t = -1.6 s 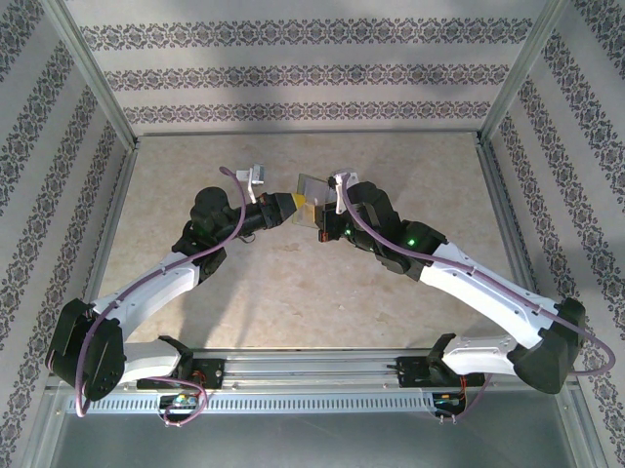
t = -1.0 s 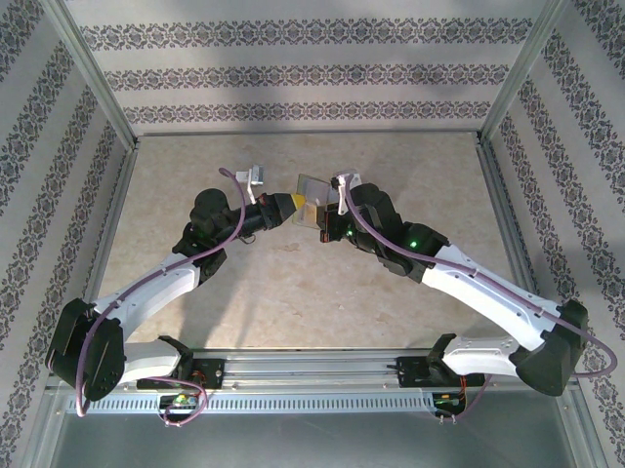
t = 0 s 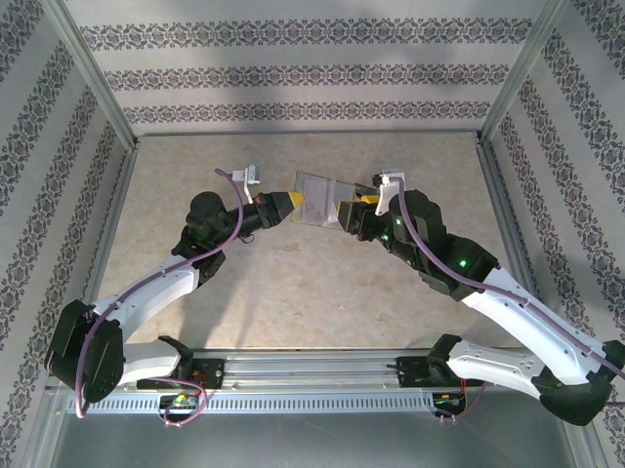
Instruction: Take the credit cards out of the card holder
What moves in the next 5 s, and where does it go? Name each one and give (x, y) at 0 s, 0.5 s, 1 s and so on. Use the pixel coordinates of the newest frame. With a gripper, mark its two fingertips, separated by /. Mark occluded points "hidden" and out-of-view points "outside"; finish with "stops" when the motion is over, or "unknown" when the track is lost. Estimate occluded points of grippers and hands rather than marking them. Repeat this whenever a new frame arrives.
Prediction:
green card holder with clear sleeves: (328, 202) (328, 202) (327, 201) (327, 201) (327, 200) (327, 204) (327, 210) (329, 223) (334, 254) (331, 270) (324, 272)
pale pink card: (312, 200) (312, 200) (312, 199) (312, 199) (312, 199) (312, 202) (313, 209) (316, 222) (323, 250) (319, 265) (310, 268)
robot's left gripper: (303, 197)/(303, 197) (303, 198)/(303, 198) (304, 199)/(304, 199) (304, 197)/(304, 197) (304, 197)/(304, 197) (302, 199)/(302, 199) (303, 204)/(303, 204) (307, 216)/(307, 216) (318, 246)/(318, 246) (311, 262)/(312, 260) (293, 257)/(301, 252)
robot's right gripper: (344, 201)/(363, 199) (303, 204)/(324, 197) (309, 205)/(331, 200) (305, 211)/(326, 205) (322, 209)/(333, 207) (343, 209)/(353, 208) (353, 213)/(366, 213) (339, 212)/(353, 211) (342, 232)/(355, 232) (336, 249)/(348, 250) (330, 252)/(341, 254)

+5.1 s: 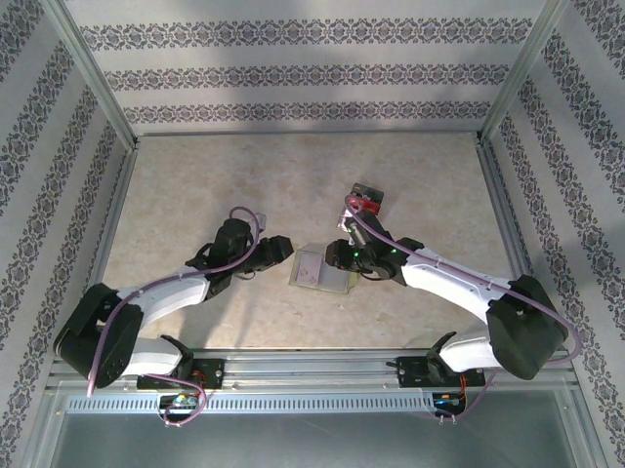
robot's left gripper: (287, 250)/(296, 246) (288, 271)/(295, 270) (299, 280)/(302, 279) (299, 267)/(303, 267) (301, 270)/(303, 270) (303, 271)/(304, 271) (303, 271)/(303, 271) (303, 271)/(303, 271) (304, 267)/(304, 267) (304, 266)/(304, 266) (309, 254)/(309, 254)
robot's right gripper: (330, 254)/(340, 256) (323, 261)/(332, 264) (317, 261)/(324, 264) (320, 267)/(327, 270) (319, 269)/(326, 271) (316, 267)/(323, 269) (315, 261)/(320, 264) (314, 261)/(319, 265) (309, 256)/(314, 259) (308, 255)/(313, 258) (312, 266)/(317, 269)

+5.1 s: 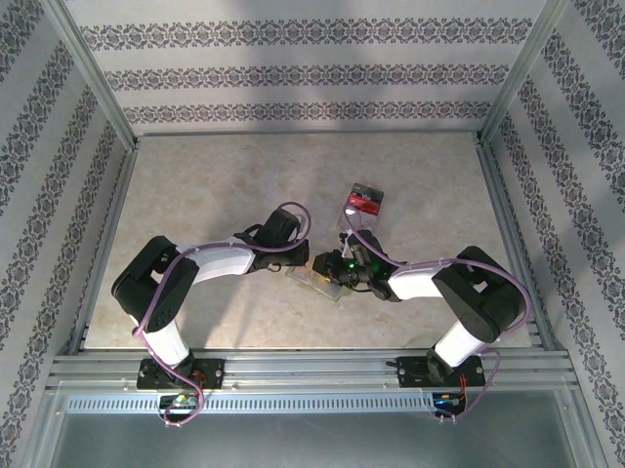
robot's left gripper: (310, 253)/(310, 253) (294, 251)/(301, 251) (296, 256)/(298, 256) (296, 255)/(296, 255) (295, 253)/(295, 253) (297, 254)/(297, 254) (298, 253)/(298, 253) (298, 253)/(298, 253) (299, 255)/(299, 255) (298, 252)/(305, 250) (300, 257)/(306, 256)
robot's right gripper: (312, 265)/(317, 268) (310, 261)/(314, 265) (310, 261)/(313, 264) (306, 259)/(309, 263) (304, 258)/(306, 261) (310, 260)/(311, 262) (312, 262)/(313, 264) stops

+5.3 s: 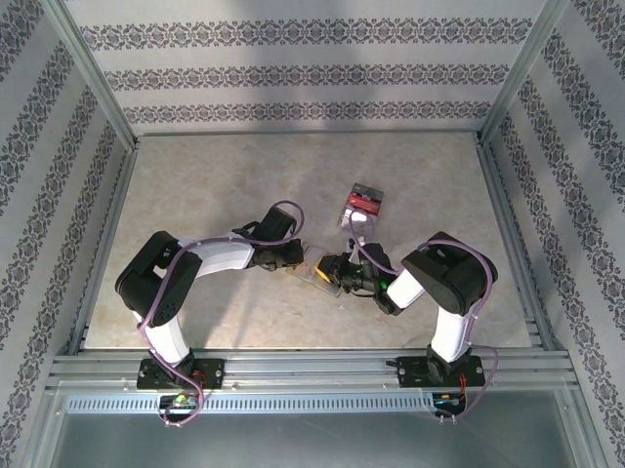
pale pink card: (311, 264) (311, 264) (312, 263) (314, 262) (320, 263) (327, 262) (334, 250) (345, 234) (355, 218) stops
robot's left gripper: (301, 257)/(303, 257) (303, 257)/(303, 257) (303, 257)/(303, 257) (303, 257)/(303, 256) (303, 257)/(303, 257) (301, 256)/(301, 256) (294, 257)/(294, 257) (289, 256)/(296, 254) (283, 248)/(299, 245) (267, 244)/(297, 238) (264, 245)/(295, 239)
robot's right gripper: (316, 263)/(317, 265) (314, 260)/(316, 263) (315, 259)/(316, 261) (320, 258)/(321, 260) (327, 263)/(327, 263) (334, 263)/(334, 263) (341, 246)/(341, 246) (363, 209)/(363, 209) (361, 209)/(361, 209) (364, 205)/(364, 205) (364, 211)/(364, 211)

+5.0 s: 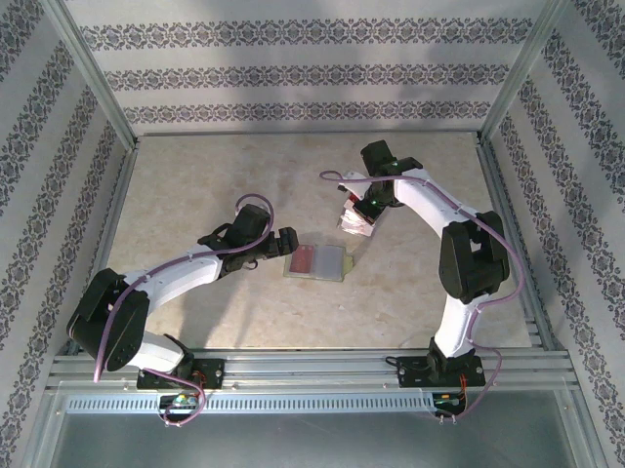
robot's left gripper: (264, 245)/(295, 239) (263, 244)/(293, 237) (263, 242)/(294, 235) (261, 241)/(292, 234) (241, 241)/(271, 231) (228, 244)/(258, 232) (226, 246)/(256, 233) (227, 247)/(257, 234) (234, 244)/(263, 233) (268, 239)/(292, 234) (282, 248)/(299, 246)
robot's right gripper: (364, 211)/(364, 211) (364, 214)/(364, 214) (360, 217)/(364, 212) (357, 207)/(368, 198) (331, 240)/(347, 235) (298, 260)/(322, 252) (291, 260)/(316, 251) (295, 260)/(313, 254) (306, 261)/(318, 258) (329, 264)/(343, 262) (347, 262)/(360, 262)

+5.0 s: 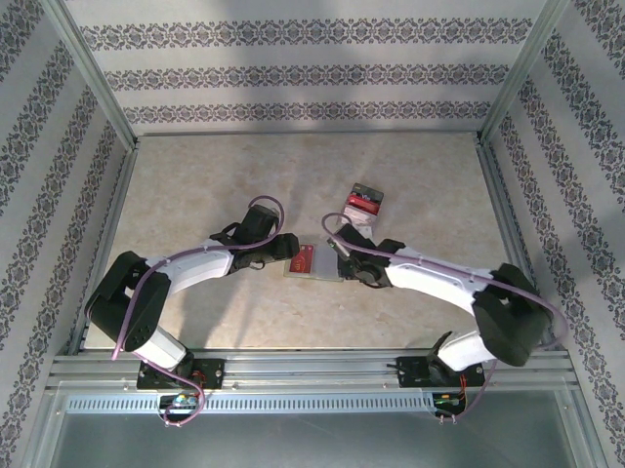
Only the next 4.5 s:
red card: (303, 259) (303, 259) (307, 262) (311, 263) stops
robot's left gripper: (282, 248)/(299, 246) (287, 252)/(296, 250) (300, 261)/(302, 260) (299, 260)/(303, 260) (301, 264)/(301, 264) (303, 265)/(303, 265) (304, 262)/(304, 262) stops
robot's right gripper: (347, 263)/(360, 263) (330, 254)/(346, 255) (326, 254)/(336, 256) (324, 255)/(333, 257) (322, 260)/(330, 262) (319, 264)/(326, 266) (319, 261)/(326, 263) stops

